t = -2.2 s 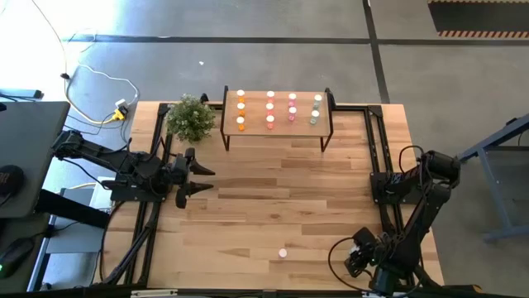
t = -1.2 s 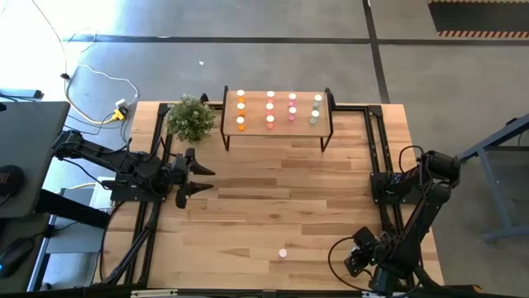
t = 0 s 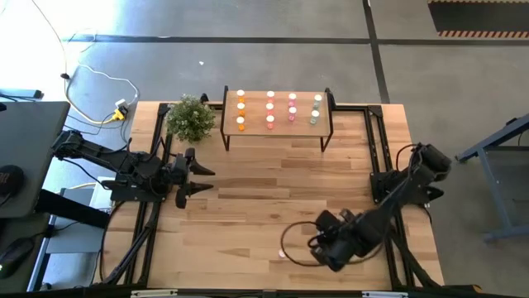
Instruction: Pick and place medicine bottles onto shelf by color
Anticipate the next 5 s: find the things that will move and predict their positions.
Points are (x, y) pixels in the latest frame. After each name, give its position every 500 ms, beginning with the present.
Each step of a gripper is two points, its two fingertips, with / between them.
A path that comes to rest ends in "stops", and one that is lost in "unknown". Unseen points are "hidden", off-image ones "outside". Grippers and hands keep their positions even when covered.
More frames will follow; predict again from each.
robot's right gripper: (320, 238)/(324, 233) (298, 207)/(302, 201) (301, 166)/(306, 161) (308, 147)/(312, 141) (320, 149)/(324, 144) (318, 136)/(322, 132) (316, 127)/(320, 123) stops

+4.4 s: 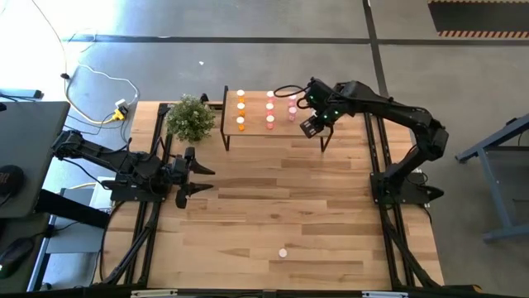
robot's right gripper: (313, 128)/(318, 125) (313, 128)/(318, 125) (313, 127)/(320, 123) (315, 124)/(323, 120) (312, 113)/(319, 109) (311, 102)/(318, 96) (312, 115)/(319, 109) stops

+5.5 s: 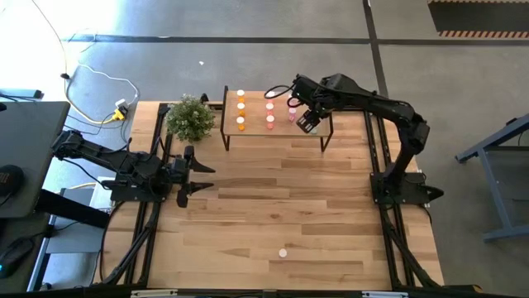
robot's right gripper: (313, 119)/(319, 113) (314, 117)/(320, 111) (314, 114)/(321, 108) (314, 112)/(320, 106) (313, 114)/(320, 108) (312, 111)/(319, 105) (313, 112)/(320, 104) (315, 146)/(322, 139) (313, 189)/(319, 182) (308, 220)/(312, 213) (303, 230)/(304, 221)

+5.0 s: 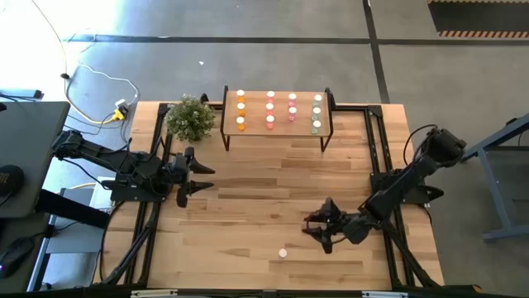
pink medicine bottle with white cap: (283, 252) (283, 252) (283, 252) (283, 252) (283, 252) (284, 236) (286, 221) (290, 198) (297, 151) (293, 134) (292, 129)
robot's right gripper: (303, 230)/(304, 221) (291, 254)/(291, 242) (283, 260)/(284, 248) (282, 258)/(283, 246) (279, 258)/(280, 246) (279, 256)/(280, 248) (279, 245)/(280, 237) (285, 202)/(288, 195) (293, 152)/(297, 146) (288, 134)/(292, 129) (287, 129)/(291, 125)

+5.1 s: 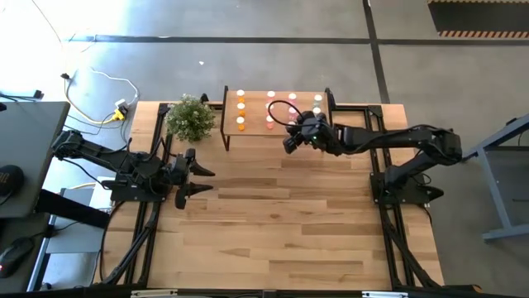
robot's right gripper: (287, 128)/(292, 124) (287, 126)/(292, 122) (286, 126)/(291, 123) (287, 126)/(293, 122) (287, 125)/(294, 121) (286, 125)/(293, 121) (286, 125)/(293, 120) (288, 121)/(295, 117) (291, 131)/(295, 123) (303, 159)/(306, 150) (317, 169)/(319, 160)

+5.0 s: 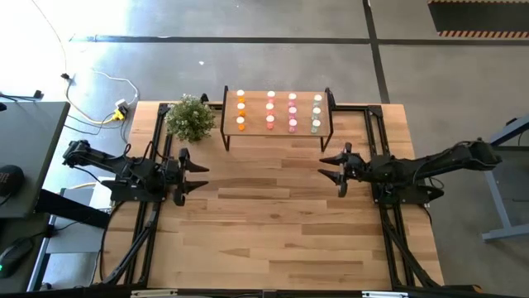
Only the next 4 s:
robot's right gripper: (317, 169)/(319, 160) (322, 170)/(323, 162) (328, 166)/(329, 157) stops

